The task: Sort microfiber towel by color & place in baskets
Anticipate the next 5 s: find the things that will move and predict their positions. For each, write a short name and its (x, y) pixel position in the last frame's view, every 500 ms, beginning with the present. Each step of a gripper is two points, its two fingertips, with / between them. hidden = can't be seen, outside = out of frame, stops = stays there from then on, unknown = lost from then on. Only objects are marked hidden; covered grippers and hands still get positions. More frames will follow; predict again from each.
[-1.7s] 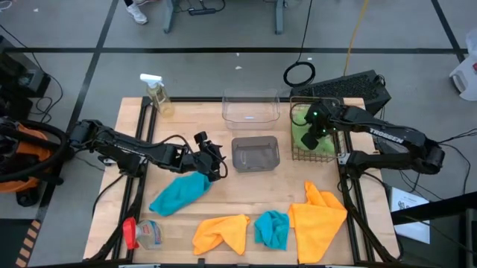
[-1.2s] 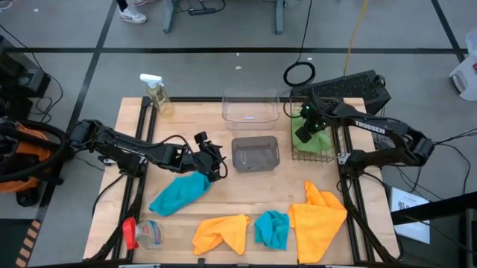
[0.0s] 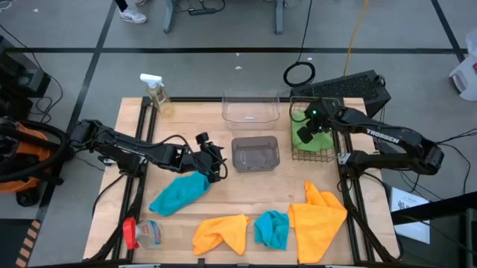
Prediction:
robot's left gripper: (223, 148)/(226, 158) (225, 150)/(228, 160) (225, 151)/(228, 161) (225, 151)/(228, 161) (226, 153)/(228, 163) (226, 153)/(228, 163) (219, 159)/(222, 168) (217, 165)/(220, 174) stops
robot's right gripper: (306, 124)/(307, 124) (308, 124)/(308, 124) (309, 119)/(310, 119) (313, 118)/(313, 118) (311, 124)/(311, 124) (305, 114)/(305, 114) (299, 119)/(299, 119) (305, 119)/(305, 119) (300, 133)/(300, 133) (308, 133)/(308, 133) (327, 144)/(327, 144)

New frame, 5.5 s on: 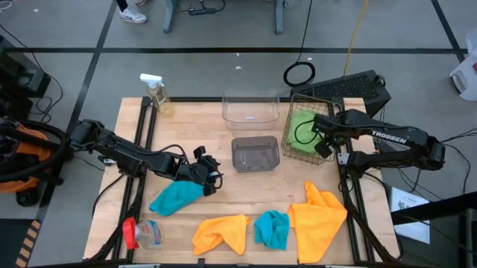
long teal towel: (183, 191) (183, 191) (183, 191) (183, 191) (183, 191) (185, 191) (190, 188) (212, 150) (224, 131) (235, 126) (238, 131)
robot's left gripper: (220, 165)/(223, 174) (220, 164)/(223, 174) (204, 161)/(207, 170) (181, 176)/(186, 186) (176, 179)/(185, 193) (182, 183)/(187, 191) (192, 184)/(192, 185) (208, 150)/(209, 150) (222, 123)/(222, 123) (231, 125)/(231, 126) (236, 129)/(236, 129)
robot's right gripper: (334, 142)/(334, 142) (338, 138)/(338, 138) (307, 131)/(307, 131) (282, 139)/(282, 139) (276, 147)/(276, 147) (273, 147)/(273, 147) (269, 152)/(269, 152) (259, 168)/(259, 168) (249, 173)/(249, 173) (252, 170)/(252, 170) (252, 160)/(252, 159)

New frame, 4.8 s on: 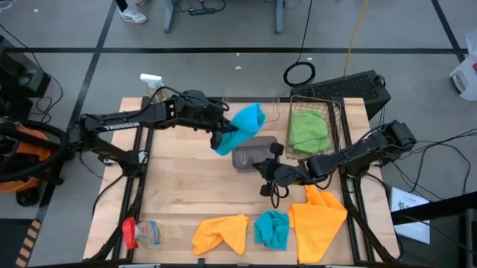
long teal towel: (241, 129) (232, 136) (229, 150) (233, 148) (237, 146) (245, 128) (254, 111) (260, 97) (260, 99) (260, 100) (257, 106)
robot's left gripper: (237, 127)/(237, 128) (231, 134)/(231, 135) (231, 146)/(231, 147) (240, 141)/(240, 142) (245, 138)/(245, 139) (244, 137)/(244, 142) (213, 124)/(217, 137) (220, 140)/(223, 151) (230, 151)/(231, 163) (235, 154)/(236, 167) (235, 155)/(236, 168)
robot's right gripper: (252, 164)/(252, 164) (246, 158)/(248, 153) (238, 161)/(244, 142) (232, 161)/(240, 142) (231, 157)/(238, 139) (234, 148)/(234, 147) (242, 137)/(242, 137) (260, 91)/(260, 91) (264, 100)/(264, 100) (259, 102)/(260, 102) (258, 110)/(260, 104)

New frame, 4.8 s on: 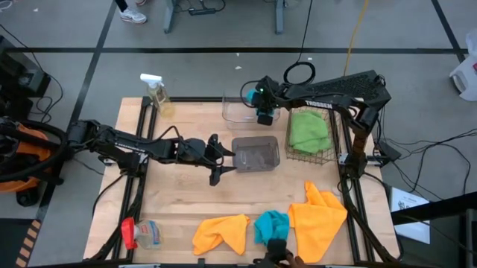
long teal towel: (259, 103) (254, 111) stops
crumpled teal towel: (272, 229) (272, 229) (272, 229) (272, 229) (272, 229) (272, 229) (270, 229) (267, 216) (263, 190) (260, 175) (261, 157)
robot's left gripper: (235, 155)/(236, 168) (235, 155)/(236, 168) (234, 156)/(235, 169) (234, 157)/(234, 170) (233, 174)/(232, 188) (233, 187)/(231, 201) (233, 190)/(232, 204) (235, 192)/(233, 206) (243, 180)/(242, 196) (246, 171)/(246, 186) (246, 165)/(246, 179)
robot's right gripper: (259, 107)/(259, 103) (263, 113)/(265, 104) (261, 108)/(265, 98) (273, 173)/(275, 161) (275, 224)/(276, 209) (272, 232)/(275, 215) (271, 228)/(274, 215) (270, 214)/(271, 213) (265, 186)/(265, 185) (262, 170)/(262, 170) (263, 156)/(263, 155)

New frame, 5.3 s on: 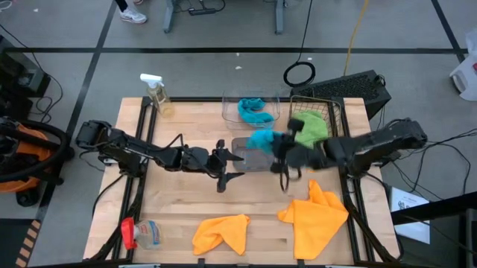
crumpled teal towel: (265, 141) (258, 102) (256, 102) (255, 109) stops
robot's left gripper: (243, 160)/(244, 174) (241, 157)/(242, 170) (241, 152)/(242, 165) (241, 152)/(242, 165) (241, 155)/(242, 167) (241, 155)/(242, 167) (240, 155)/(241, 168) (240, 155)/(241, 168) (228, 172)/(227, 184) (209, 205)/(209, 217) (210, 219)/(212, 237)
robot's right gripper: (268, 137)/(268, 137) (263, 93)/(263, 92) (259, 98)/(259, 97) (259, 105)/(260, 104) (262, 104)/(265, 95) (257, 99)/(258, 97) (257, 106)/(257, 106) (259, 101)/(260, 99) (268, 141)/(270, 134) (269, 176)/(270, 168) (265, 185)/(266, 177)

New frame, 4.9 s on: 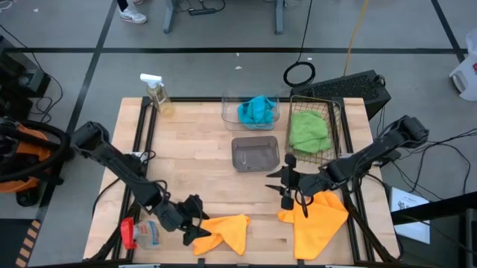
small orange towel: (222, 233) (222, 233) (222, 233) (224, 228) (228, 215) (231, 201) (230, 188) (232, 183) (231, 180) (230, 177) (230, 175)
robot's left gripper: (209, 219)/(210, 235) (214, 222)/(217, 239) (217, 220)/(222, 236) (222, 226)/(223, 233) (230, 222)/(230, 222) (227, 199)/(227, 200) (225, 186)/(225, 186) (228, 182)/(228, 182) (230, 176)/(230, 177) (231, 174)/(231, 175) (236, 182)/(236, 183)
robot's right gripper: (266, 185)/(267, 177) (263, 186)/(264, 178) (263, 186)/(263, 178) (263, 186)/(263, 178) (264, 192)/(265, 184) (265, 192)/(265, 183) (259, 194)/(259, 183) (249, 197)/(250, 179) (253, 197)/(257, 179) (245, 191)/(249, 170) (235, 182)/(240, 163)

